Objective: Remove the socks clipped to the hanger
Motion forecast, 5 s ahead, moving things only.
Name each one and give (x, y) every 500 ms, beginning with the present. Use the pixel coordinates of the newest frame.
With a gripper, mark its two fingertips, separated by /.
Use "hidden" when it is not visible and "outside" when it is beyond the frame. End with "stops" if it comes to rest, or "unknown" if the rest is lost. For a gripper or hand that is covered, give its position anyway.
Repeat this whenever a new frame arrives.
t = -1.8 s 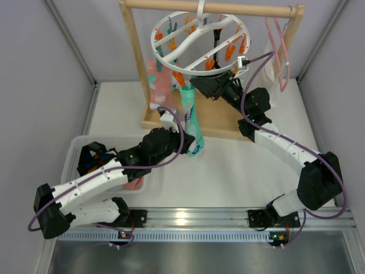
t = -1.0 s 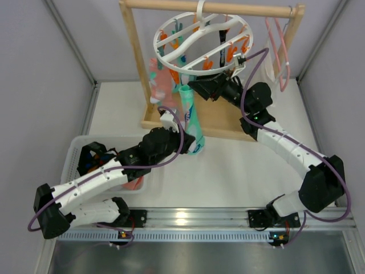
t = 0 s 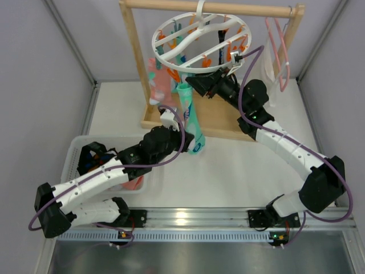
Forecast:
mint green patterned sock: (191, 119) (192, 118) (190, 114) (188, 110) (188, 117) (191, 121) (195, 118) (206, 120) (210, 122) (212, 124) (218, 126)
pink spotted sock: (163, 90) (163, 91) (163, 91) (159, 92) (165, 94) (166, 95) (170, 89) (169, 95) (168, 97) (169, 98) (170, 100)
mint green sock with blue patches: (177, 64) (177, 64) (177, 66) (173, 68) (179, 68) (183, 65) (186, 62) (182, 63) (180, 64) (179, 64) (174, 65)
black patterned sock: (222, 58) (221, 59) (221, 60) (217, 62) (223, 61) (227, 59) (227, 61) (223, 60) (220, 60) (218, 60) (210, 60)
robot's left gripper: (193, 136)/(193, 136) (194, 136)/(194, 136) (188, 131)/(188, 131) (184, 127)/(184, 127) (187, 136)/(187, 136) (191, 140)/(191, 140) (199, 135)/(199, 135) (216, 136)/(216, 136) (216, 136)/(216, 136) (195, 132)/(214, 143) (196, 112)/(213, 123)
robot's right gripper: (186, 78)/(190, 76) (186, 76)/(189, 74) (187, 75)/(190, 73) (188, 74)/(190, 73) (190, 77)/(193, 76) (190, 80)/(195, 78) (201, 110)/(214, 102) (207, 124)/(221, 116) (200, 118)/(203, 117) (205, 121)/(205, 120) (216, 127)/(216, 126)

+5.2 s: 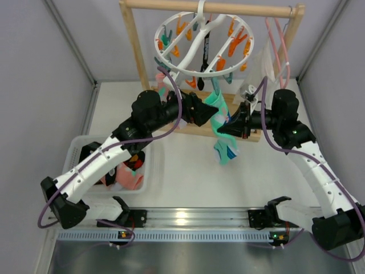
mint green patterned sock: (222, 128) (222, 130) (221, 129) (221, 130) (222, 130) (222, 131) (222, 131) (221, 130) (220, 132) (222, 137) (223, 138)
pink spotted sock: (171, 101) (172, 102) (177, 101) (184, 101) stops
mint green sock with blue patches: (170, 65) (172, 65) (177, 64) (185, 64) (185, 65) (183, 65) (184, 65) (186, 66) (185, 66) (186, 67) (188, 68)
black patterned sock: (204, 59) (213, 58) (216, 59) (225, 60) stops
white round clip hanger: (204, 43) (205, 42) (211, 43) (218, 44) (218, 44) (217, 44) (218, 44) stops
robot's left gripper: (202, 101)/(217, 108) (205, 90)/(219, 91) (214, 85)/(223, 87) (212, 88)/(226, 91) (207, 96)/(221, 104) (218, 82)/(232, 88) (212, 83)/(227, 88) (216, 81)/(230, 85) (221, 81)/(226, 83) (222, 80)/(226, 81) (201, 97)/(216, 103)
robot's right gripper: (218, 129)/(218, 129) (218, 133)/(218, 132) (218, 133)/(218, 133) (217, 131)/(217, 130) (216, 131)/(216, 130) (217, 133)/(217, 132) (217, 132)/(217, 132) (217, 133)/(217, 133) (217, 133)/(216, 133) (217, 135)/(217, 134) (219, 138)/(219, 138)

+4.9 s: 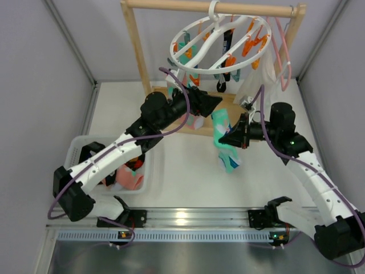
mint green patterned sock: (225, 140) (213, 131) (169, 126) (133, 128) (125, 155) (125, 161) (126, 161) (127, 160) (127, 160) stops
pink spotted sock: (183, 100) (182, 100) (182, 100) (182, 100) (182, 100) (182, 100) (182, 100) (181, 99) (183, 100) (201, 119) (205, 119)
mint green sock with blue patches: (188, 68) (188, 70) (188, 70) (188, 70) (188, 70) (188, 70) (188, 70) (187, 70) (185, 71) (181, 80) (178, 90)
black patterned sock: (225, 60) (226, 60) (225, 60) (225, 60) (225, 60) (225, 60) (225, 60) (225, 61) (223, 62) (214, 61) (197, 57)
robot's left gripper: (207, 92)/(221, 97) (160, 116)/(180, 116) (98, 119)/(121, 108) (82, 121)/(108, 110) (78, 122)/(104, 112) (93, 123)/(118, 115) (154, 124)/(175, 127) (165, 105)/(180, 107) (186, 110)/(186, 110) (206, 130)/(206, 130) (210, 132)/(210, 132)
robot's right gripper: (219, 139)/(219, 139) (206, 127)/(207, 127) (163, 121)/(163, 121) (113, 121)/(114, 121) (109, 157)/(122, 147) (133, 152)/(148, 140) (209, 141)/(225, 134) (222, 155)/(237, 143) (238, 144)/(256, 137) (230, 122)/(250, 115) (207, 91)/(225, 84)

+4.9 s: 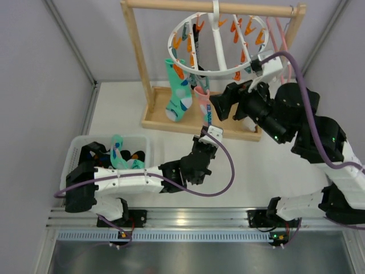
pink spotted sock: (205, 119) (206, 119) (206, 119) (198, 127) (153, 133) (100, 134) (102, 152) (108, 156) (105, 161) (107, 160) (108, 160)
mint green sock with blue patches: (179, 90) (177, 87) (181, 86) (177, 83) (177, 82) (175, 82) (177, 88) (178, 85) (178, 80) (181, 94) (182, 88)
black patterned sock: (197, 57) (200, 57) (203, 56) (202, 54) (203, 55) (201, 57) (201, 58) (203, 56) (199, 49) (195, 59) (199, 58)
white round clip hanger: (218, 43) (220, 42) (221, 43) (220, 42) (220, 43) (217, 44) (219, 46) (222, 44) (217, 38) (224, 45) (225, 46)
robot's left gripper: (210, 132)/(210, 132) (211, 132)/(211, 132) (212, 133)/(212, 133) (208, 137)/(208, 137) (164, 134)/(164, 134) (112, 120)/(112, 120) (110, 145)/(110, 145) (120, 158)/(120, 158) (115, 163)/(124, 146) (121, 157)/(131, 141) (113, 152)/(126, 139)
robot's right gripper: (212, 95)/(233, 87) (201, 89)/(214, 82) (197, 85)/(205, 81) (197, 82)/(202, 80) (194, 92)/(212, 85) (198, 102)/(220, 91) (198, 111)/(218, 100) (198, 105)/(218, 95) (201, 100)/(219, 90) (208, 104)/(225, 87) (218, 126)/(230, 101)

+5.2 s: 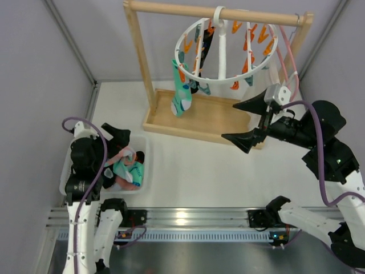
mint green sock with blue patches: (181, 88) (185, 90) (183, 90) (184, 90) (183, 90) (185, 101) (199, 111) (224, 123) (238, 128) stops
black patterned sock: (201, 60) (213, 64) (209, 63) (211, 64) (211, 64) (202, 65) (187, 70) (182, 78) (183, 94) (185, 104) (186, 103)
white round clip hanger: (226, 47) (226, 50) (226, 50) (226, 50) (227, 49) (223, 50) (222, 50) (222, 46) (219, 44) stops
robot's left gripper: (114, 142)/(129, 131) (161, 113)/(180, 113) (170, 101)/(187, 105) (177, 93)/(191, 99) (188, 92)/(188, 92) (188, 101)/(188, 101) (207, 123)/(208, 124) (232, 125)/(232, 126) (243, 124)/(244, 124) stops
robot's right gripper: (222, 133)/(233, 106) (237, 147)/(250, 120) (238, 153)/(251, 129) (237, 162)/(247, 136) (233, 163)/(242, 138) (239, 153)/(253, 131) (246, 115)/(267, 105) (234, 95)/(252, 89) (226, 95)/(244, 87) (225, 92)/(242, 83) (229, 89)/(245, 81)

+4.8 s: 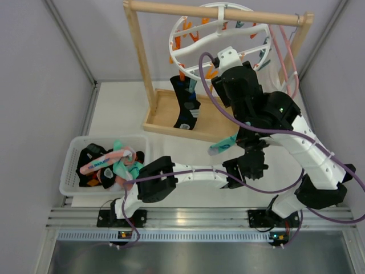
mint green sock with blue patches: (238, 128) (242, 129) (245, 131) (235, 132) (195, 133) (144, 138) (121, 156) (118, 163) (120, 162) stops
robot's left gripper: (243, 123)/(243, 123) (243, 123)/(243, 123) (242, 125)/(243, 126) (224, 130)/(225, 130) (177, 130)/(178, 130) (127, 133)/(128, 133) (112, 156)/(113, 156) (119, 168)/(120, 166) (108, 160)/(115, 141) (151, 111)/(168, 106) (178, 106)/(191, 110)
robot's right gripper: (229, 89)/(246, 81) (230, 91)/(244, 83) (236, 83)/(240, 81) (226, 88)/(238, 82) (213, 95)/(239, 83) (221, 96)/(248, 87) (225, 103)/(252, 94) (223, 112)/(249, 102) (231, 112)/(257, 102) (236, 119)/(261, 109) (237, 135)/(256, 119)

